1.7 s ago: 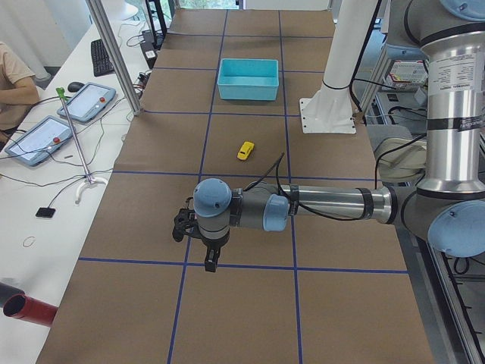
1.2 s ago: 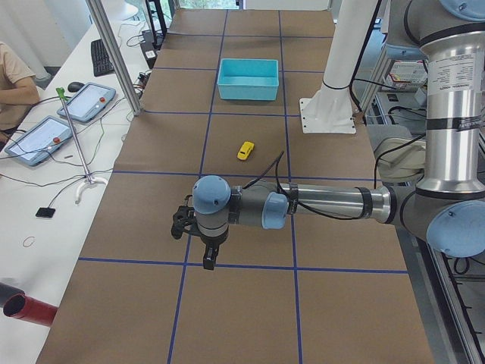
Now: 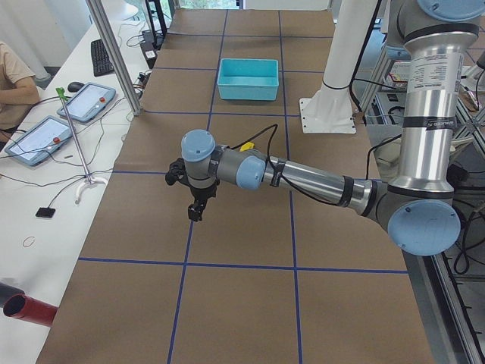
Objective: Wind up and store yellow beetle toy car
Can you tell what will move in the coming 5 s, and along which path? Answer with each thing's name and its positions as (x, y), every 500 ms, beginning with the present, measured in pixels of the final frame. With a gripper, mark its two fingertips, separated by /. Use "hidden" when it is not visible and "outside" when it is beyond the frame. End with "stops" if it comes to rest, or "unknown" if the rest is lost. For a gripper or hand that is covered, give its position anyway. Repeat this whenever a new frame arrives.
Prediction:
robot's left gripper: (200, 219)/(212, 197) (209, 186)/(225, 172) (214, 161)/(232, 153) (220, 147)/(239, 144) (224, 139)/(243, 142) (231, 139)/(249, 142) (242, 141)/(260, 144) (242, 141)/(259, 145) stops

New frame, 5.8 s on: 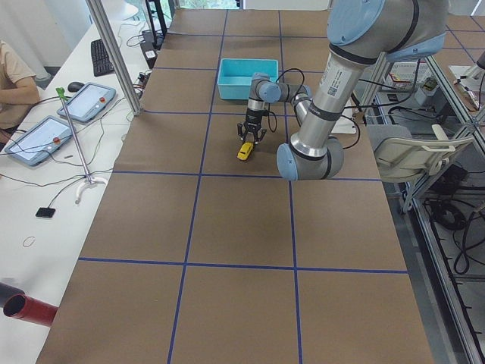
yellow beetle toy car: (246, 151) (235, 149) (224, 147) (220, 148) (222, 151) (224, 152) (224, 154) (225, 157) (226, 161) (226, 165) (226, 165)
robot's left gripper: (242, 145)/(255, 149) (241, 142)/(250, 145) (220, 140)/(230, 142) (214, 142)/(225, 144) (219, 144)/(230, 145) (221, 146)/(232, 147) (221, 147)/(231, 148) (222, 149)/(232, 150) (226, 155)/(236, 156) (223, 158)/(233, 159) (222, 160)/(232, 161)

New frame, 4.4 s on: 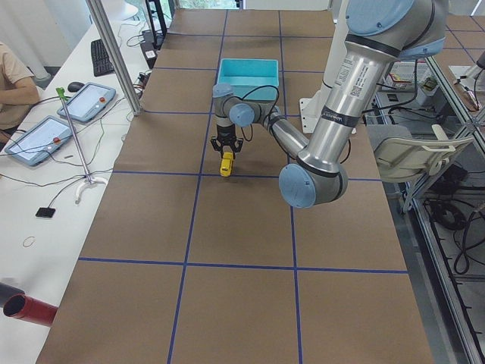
yellow beetle toy car: (227, 165) (226, 165) (225, 166) (224, 166) (223, 167) (223, 168) (222, 168) (222, 169) (223, 172) (223, 175) (222, 177)
robot's left gripper: (223, 158)/(234, 159) (222, 160)/(232, 161) (221, 159)/(231, 160) (221, 160)/(231, 161) (220, 161)/(230, 162) (220, 162)/(230, 163) (219, 161)/(229, 163) (219, 162)/(229, 164) (220, 166)/(230, 167) (220, 168)/(230, 169) (220, 171)/(231, 172)

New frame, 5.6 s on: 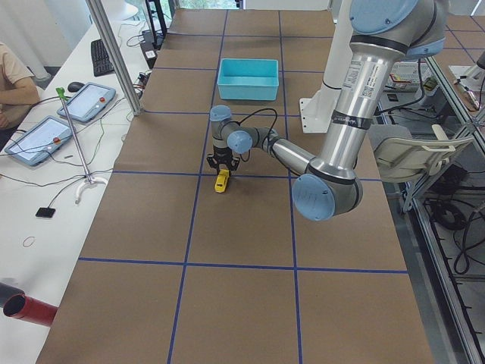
yellow beetle toy car: (222, 180) (222, 183) (222, 185) (222, 187) (222, 190) (223, 191) (222, 192) (221, 192) (222, 194) (222, 195) hidden
robot's left gripper: (219, 174)/(230, 176) (219, 176)/(229, 178) (219, 178)/(229, 180) (219, 181)/(230, 183) (220, 183)/(230, 185) (220, 185)/(231, 187) (219, 186)/(230, 187) stops

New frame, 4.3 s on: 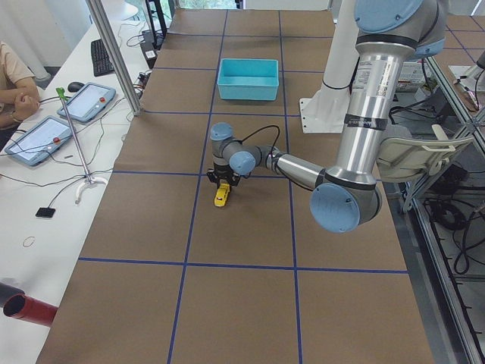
yellow beetle toy car: (222, 195) hidden hidden hidden hidden (255, 107) stops
robot's left gripper: (220, 188)/(230, 190) (220, 189)/(230, 190) (214, 186)/(233, 190) (213, 186)/(233, 189) (205, 188)/(225, 191) (197, 199)/(217, 190) (190, 214)/(205, 197) (204, 248)/(212, 223) (222, 274)/(229, 246) (226, 281)/(232, 252) (228, 283)/(234, 254)
robot's right gripper: (239, 11)/(241, 5) (239, 11)/(241, 5) (239, 11)/(241, 5) (239, 11)/(241, 5) (239, 11)/(241, 5) (239, 12)/(241, 5) (236, 12)/(238, 6) (231, 10)/(231, 3) (230, 19)/(225, 13) (240, 41)/(228, 35) (256, 64)/(239, 60)

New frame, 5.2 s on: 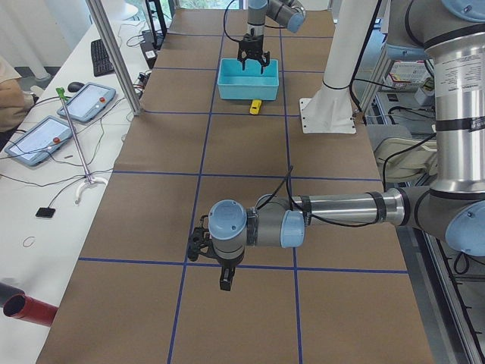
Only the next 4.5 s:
yellow beetle toy car: (255, 107) (255, 107) (255, 107) (255, 107) (255, 107) (255, 108) (252, 106) (237, 79) (238, 57) (243, 70)
robot's right gripper: (260, 73)/(243, 70) (267, 89)/(251, 87) (264, 98)/(248, 96) (261, 105)/(245, 103) (261, 107)/(245, 104) (257, 108)/(249, 107) (257, 109)/(249, 108) (242, 82)/(233, 80) (241, 57)/(233, 56) (247, 70)/(239, 70)

